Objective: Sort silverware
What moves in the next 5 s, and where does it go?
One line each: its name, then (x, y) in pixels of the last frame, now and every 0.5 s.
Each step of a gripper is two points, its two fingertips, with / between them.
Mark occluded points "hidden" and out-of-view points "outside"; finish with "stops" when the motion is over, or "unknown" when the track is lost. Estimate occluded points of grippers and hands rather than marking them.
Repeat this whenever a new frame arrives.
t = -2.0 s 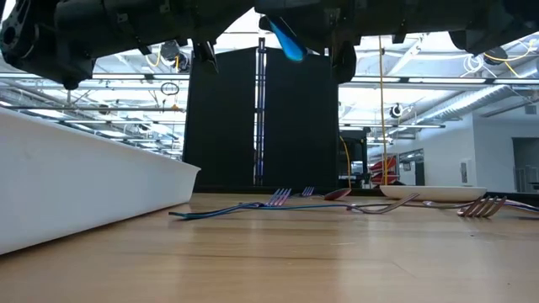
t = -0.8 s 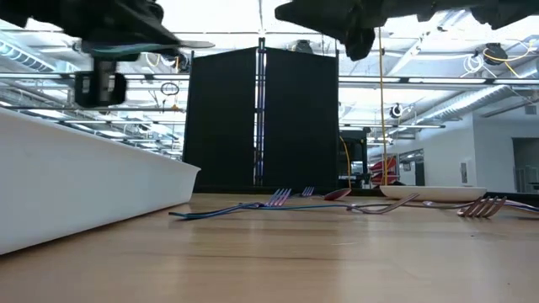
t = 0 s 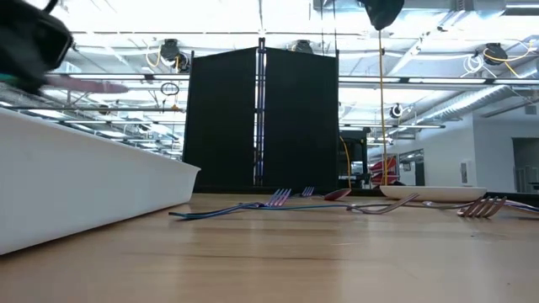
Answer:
robot's left gripper: (50, 75)/(51, 73) outside outside outside (116, 32)/(113, 3) (178, 117)/(182, 108) (144, 149)/(153, 146) (130, 175)/(140, 175) (127, 186)/(138, 185) (126, 190)/(135, 190) (137, 189)/(142, 189)
robot's right gripper: outside outside outside outside outside outside (305, 29)/(308, 41) (301, 65)/(302, 73) (305, 75)/(305, 81) stops

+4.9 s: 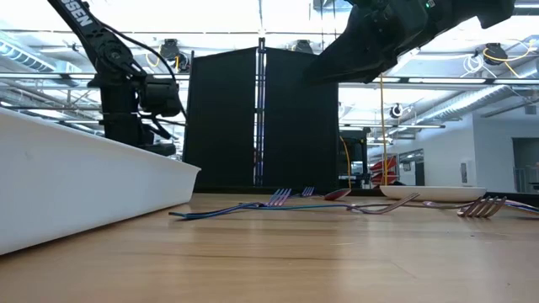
iridescent table knife: hidden hidden hidden (142, 108) (105, 97) (71, 92) (41, 97) (35, 111) hidden hidden hidden
robot's left gripper: (132, 190)/(137, 190) (153, 175)/(157, 174) (178, 125)/(182, 122) (160, 102)/(164, 98) (136, 85)/(142, 77) (83, 68)/(89, 57) outside outside outside outside outside
robot's right gripper: (305, 75)/(305, 81) (305, 75)/(305, 81) (305, 75)/(305, 81) (305, 76)/(305, 81) (305, 75)/(305, 82) (303, 71)/(304, 80) (304, 63)/(306, 77) (325, 36)/(324, 58) (335, 20)/(332, 46) stops

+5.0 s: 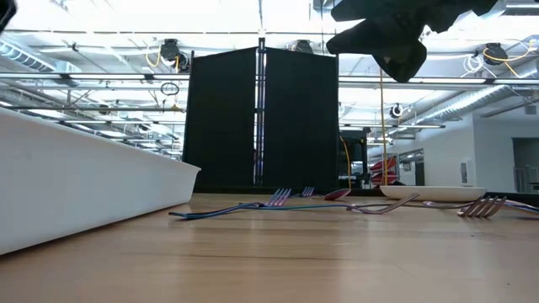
robot's left gripper: outside (175, 63)/(183, 40) (181, 17)/outside (174, 31)/(177, 16) (212, 71)/(218, 58) (243, 66)/(250, 53) (168, 132)/(178, 129) (152, 170)/(157, 169) (153, 180)/(156, 181) (148, 192)/(150, 193) (156, 188)/(157, 188)
robot's right gripper: (336, 20)/(332, 46) (311, 36)/(313, 49) (285, 33)/(289, 46) (303, 24)/(311, 37) (381, 68)/(383, 80) (422, 127)/(422, 138) (378, 104)/(386, 119) (369, 83)/(377, 101) stops

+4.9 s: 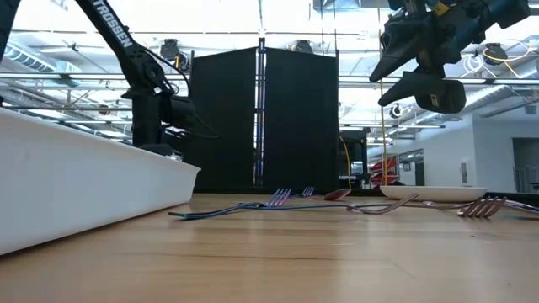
iridescent fork: hidden hidden (182, 109) (143, 91) (93, 68) hidden hidden hidden hidden hidden hidden
robot's left gripper: (151, 191)/(152, 191) (202, 155)/(202, 154) (190, 122)/(192, 120) (153, 93)/(155, 91) (123, 72)/(126, 70) (24, 90)/(29, 87) outside outside outside (43, 88)/(50, 63) (224, 53)/(228, 31)
robot's right gripper: (372, 81)/(379, 100) (373, 80)/(381, 99) (368, 70)/(373, 90) (365, 63)/(366, 82) (365, 62)/(366, 81) (359, 21)/(358, 46) (355, 37)/(356, 61) (348, 28)/(348, 54) (348, 28)/(348, 54) (352, 27)/(351, 54) (379, 49)/(379, 75)

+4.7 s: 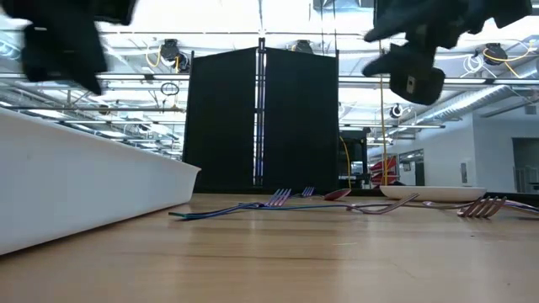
iridescent spoon: hidden hidden hidden hidden hidden hidden hidden hidden hidden (532, 181) (529, 126)
robot's left gripper: (114, 83)/(119, 61) (255, 58)/(261, 43) (305, 74)/(311, 67) (347, 85)/(346, 80) (367, 76)/(367, 69) (372, 72)/(375, 62) (375, 70)/(379, 58) (375, 70)/(379, 59) (371, 70)/(377, 56) (369, 51)/(378, 31) (389, 20)/outside
robot's right gripper: (368, 41)/(367, 68) (390, 35)/(387, 61) (409, 43)/(405, 65) (495, 25)/(496, 58) outside outside outside outside outside outside outside

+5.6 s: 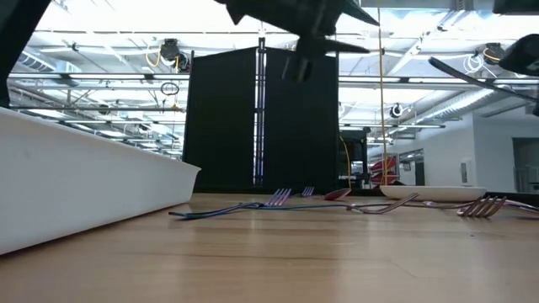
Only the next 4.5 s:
iridescent spoon: (512, 93) (497, 69) (449, 24) (377, 5) (360, 3) (357, 4) (354, 5) (348, 4) (259, 29) (169, 53)
robot's left gripper: (372, 37)/(382, 12) (321, 6)/outside outside outside outside/(347, 1) (353, 5)/(342, 14) (349, 10)/(346, 13) (345, 14)/(344, 14) (323, 34)/(323, 34) (187, 54)/(187, 54)
robot's right gripper: outside outside (441, 30)/(441, 30) outside outside outside (349, 4)/(349, 4) outside/(344, 3) outside/(358, 3) (373, 13)/(373, 24)

